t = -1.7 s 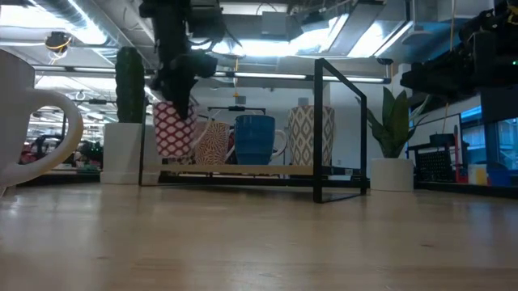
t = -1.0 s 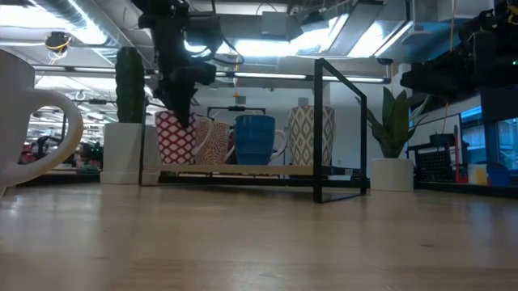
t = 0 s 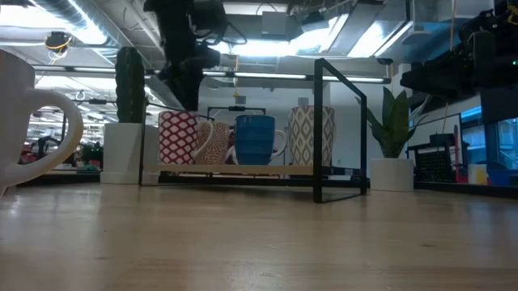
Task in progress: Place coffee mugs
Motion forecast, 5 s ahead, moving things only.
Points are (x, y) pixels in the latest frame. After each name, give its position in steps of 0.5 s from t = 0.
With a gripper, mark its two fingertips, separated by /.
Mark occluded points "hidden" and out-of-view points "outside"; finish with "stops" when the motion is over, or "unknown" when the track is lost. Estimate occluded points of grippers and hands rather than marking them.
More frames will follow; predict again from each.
yellow mug with white handle: (15, 121) (15, 121) (15, 121) (15, 121) (24, 119) (82, 108) (190, 99) (215, 110) (219, 126) (220, 131) (221, 132)
robot's left gripper: (191, 111)/(196, 112) (189, 53)/(191, 44) outside outside outside (71, 132)/(71, 131) (191, 107)/(192, 106) (212, 119)/(213, 119) (212, 132)/(213, 132) stops

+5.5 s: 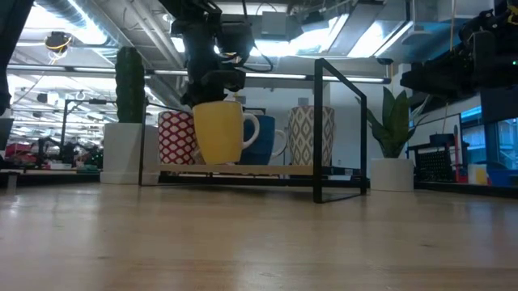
robot's left gripper: (212, 134)/(214, 134) (216, 134)/(218, 133) (215, 133)/(218, 131) (223, 92)/(226, 89) outside outside outside outside outside outside outside

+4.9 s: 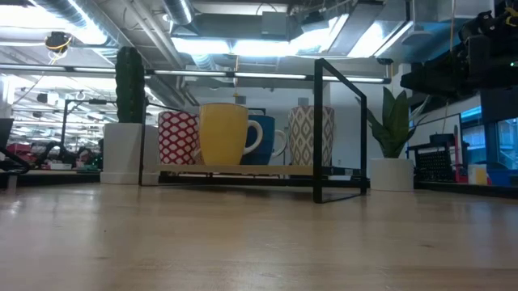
green and white patterned mug: hidden hidden hidden (185, 78) (238, 92) (270, 117) (272, 118) (274, 119) (275, 119) (276, 122) (278, 126)
robot's left gripper: outside outside outside (175, 94)/(175, 93) (244, 101)/(245, 101) (267, 117)/(267, 117) (269, 118)/(269, 118) (273, 117)/(273, 117) (272, 117)/(272, 117) (278, 116)/(278, 115) (278, 115)/(278, 115)

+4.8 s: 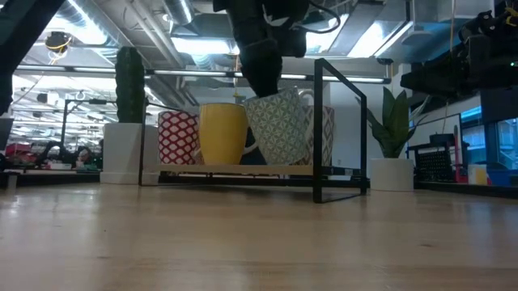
robot's left gripper: (278, 115)/(278, 115) (279, 114)/(279, 114) (279, 114)/(279, 114) (279, 115)/(279, 114) (279, 114)/(279, 113) (285, 112)/(285, 112) (282, 110)/(283, 110) (285, 103)/(285, 102) (300, 64)/(302, 63) outside outside
robot's right gripper: (406, 91)/(406, 94) (406, 91)/(406, 94) (406, 91)/(406, 94) (406, 91)/(406, 94) (406, 91)/(406, 94) (406, 91)/(406, 94) (406, 91)/(406, 94) (406, 91)/(406, 94) (406, 91)/(406, 94) (407, 84)/(405, 88) outside

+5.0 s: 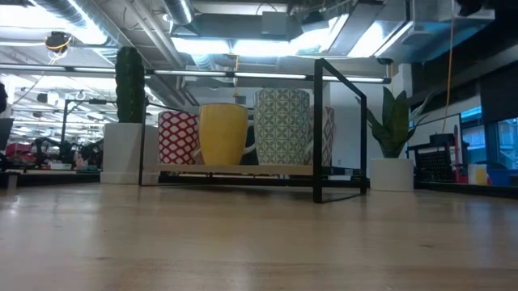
robot's left gripper: outside outside (139, 4)/outside (129, 26)/(124, 16) (135, 62)/(130, 53) stops
robot's right gripper: outside outside (441, 5)/(433, 10) (428, 30)/(419, 36) (427, 39)/(418, 44) (423, 65)/(414, 67) (425, 77)/(414, 76) (463, 61)/(441, 61) (427, 78)/(416, 74) stops

